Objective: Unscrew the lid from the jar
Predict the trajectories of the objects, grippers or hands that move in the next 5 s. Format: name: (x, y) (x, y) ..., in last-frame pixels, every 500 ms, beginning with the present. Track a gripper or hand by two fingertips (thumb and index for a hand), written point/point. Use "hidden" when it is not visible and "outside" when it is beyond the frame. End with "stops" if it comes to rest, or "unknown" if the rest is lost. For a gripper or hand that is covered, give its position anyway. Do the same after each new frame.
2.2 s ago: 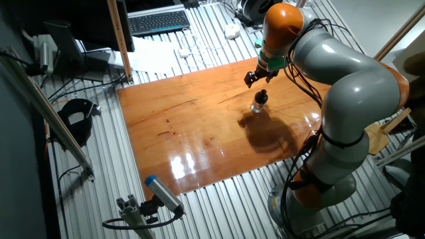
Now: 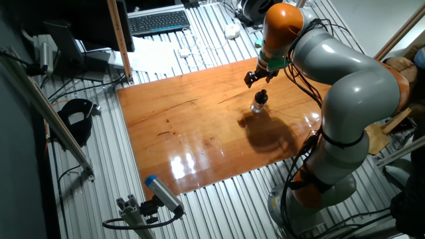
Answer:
gripper: (249, 86)/(265, 82) (249, 86)/(265, 82) (249, 86)/(265, 82) (249, 86)/(265, 82) (250, 87)/(263, 84) (253, 87)/(259, 85) (256, 86)/(256, 86) (256, 86)/(256, 86) (256, 86)/(256, 86) (257, 87)/(263, 86) (258, 87)/(268, 87)

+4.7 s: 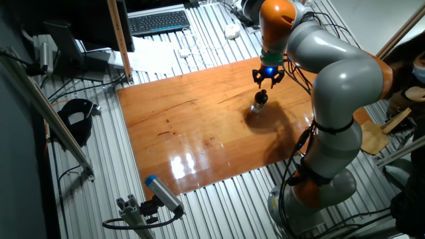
human hand: outside outside outside outside outside outside (420, 80)/(413, 70) outside (420, 84)/(422, 78) (420, 72)/(416, 62) outside
gripper: (259, 87)/(269, 88) (260, 87)/(270, 90) (260, 87)/(270, 89) (260, 87)/(270, 89) (260, 87)/(270, 90) (259, 87)/(273, 91) (259, 89)/(272, 93) (258, 90)/(271, 94) (256, 92)/(269, 96) stops

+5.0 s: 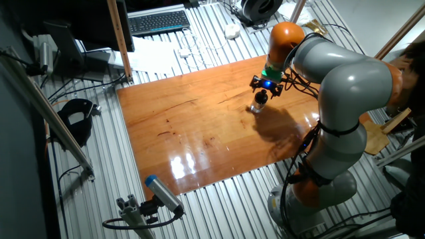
human hand: outside outside outside outside outside outside outside (420, 86)/(416, 75) outside (422, 89)/(424, 82) (421, 84)/(423, 77)

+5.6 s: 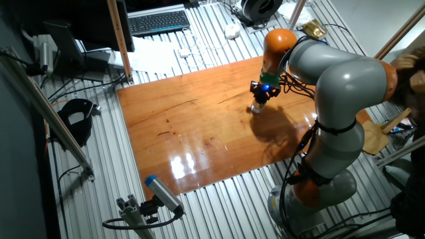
human hand: (420, 78)/(422, 72) (413, 92)/(406, 94) (401, 89)/(394, 87) outside (267, 100)/(262, 110) (260, 103)/(253, 109) stops

